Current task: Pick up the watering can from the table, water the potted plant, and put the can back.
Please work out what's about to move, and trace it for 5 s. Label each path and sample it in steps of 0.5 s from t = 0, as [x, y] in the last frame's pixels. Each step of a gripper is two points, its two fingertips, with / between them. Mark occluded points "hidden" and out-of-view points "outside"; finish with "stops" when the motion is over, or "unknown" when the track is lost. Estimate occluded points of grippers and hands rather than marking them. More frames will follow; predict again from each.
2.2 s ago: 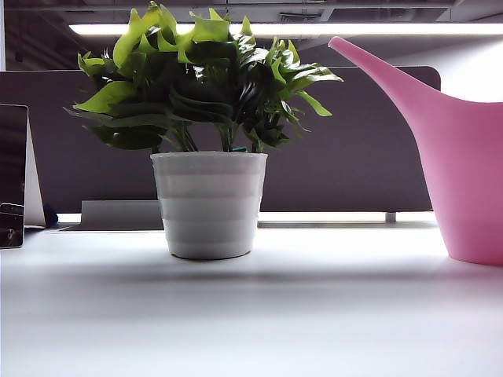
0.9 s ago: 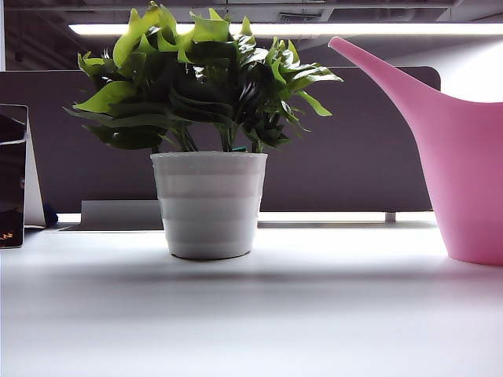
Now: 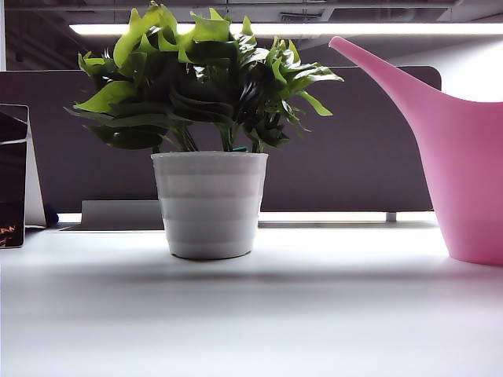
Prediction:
pink watering can: [461, 153] [461, 153] [461, 153] [463, 151] [465, 125] [465, 67] [476, 34] [474, 28] [454, 30] [446, 27] [446, 25]
robot's left gripper: [26, 128]/[26, 128] [26, 129]/[26, 129] [26, 129]/[26, 129] [26, 128]/[26, 128] [26, 129]/[26, 129] [26, 129]/[26, 129] [26, 129]/[26, 129] outside stops

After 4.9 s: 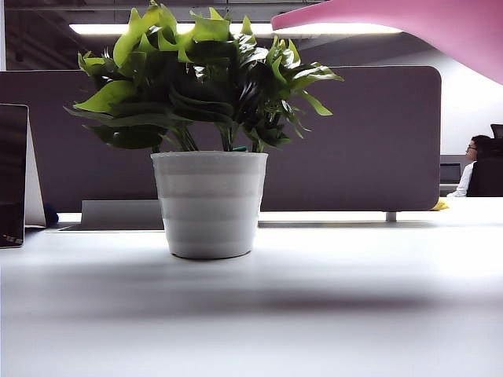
pink watering can: [446, 25] [445, 25] [444, 24] [439, 24] [432, 26] [433, 26] [433, 26] [435, 27] [473, 22] [461, 55] [450, 87]
robot's left gripper: outside outside outside outside outside outside outside outside outside [1, 134]/[1, 134] [13, 132]/[13, 132]

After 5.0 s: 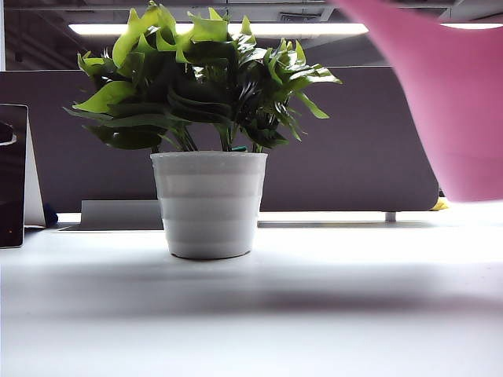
pink watering can: [450, 89] [451, 116] [463, 132] [468, 140] stops
robot's left gripper: [13, 132]/[13, 132] [13, 132]/[13, 132] [13, 133]/[13, 133] [13, 133]/[13, 133] [13, 133]/[13, 133] [13, 133]/[13, 133] [13, 133]/[13, 133] outside outside stops

